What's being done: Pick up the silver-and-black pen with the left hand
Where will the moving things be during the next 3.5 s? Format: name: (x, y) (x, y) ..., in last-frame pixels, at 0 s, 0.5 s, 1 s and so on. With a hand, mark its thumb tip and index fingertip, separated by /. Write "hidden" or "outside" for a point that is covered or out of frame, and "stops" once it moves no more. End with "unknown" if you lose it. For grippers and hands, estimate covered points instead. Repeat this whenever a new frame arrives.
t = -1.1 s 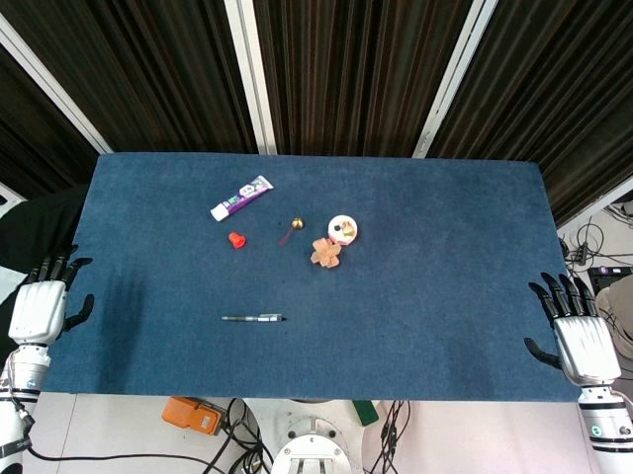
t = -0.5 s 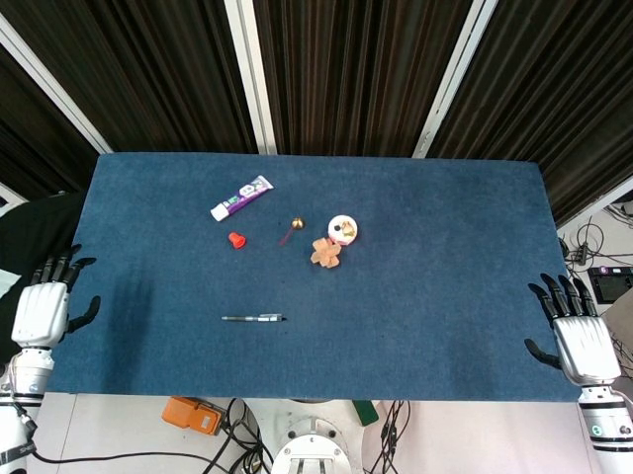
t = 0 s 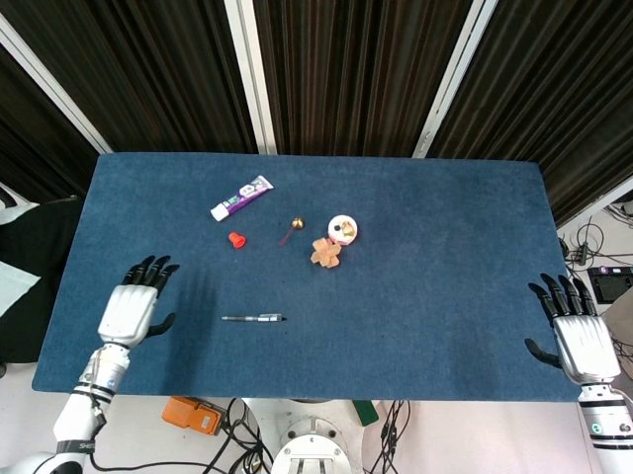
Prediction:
silver-and-black pen: (254, 318) (254, 318) (254, 318) (254, 318) (254, 318) (253, 318) (247, 309) (240, 296)
left robot hand: (174, 314)/(179, 266) (235, 326)/(245, 292) (249, 326)/(257, 302) (257, 325)/(262, 307) (258, 322)/(262, 311) (255, 321)/(258, 314) (249, 313)/(252, 306) (241, 300)/(244, 293)

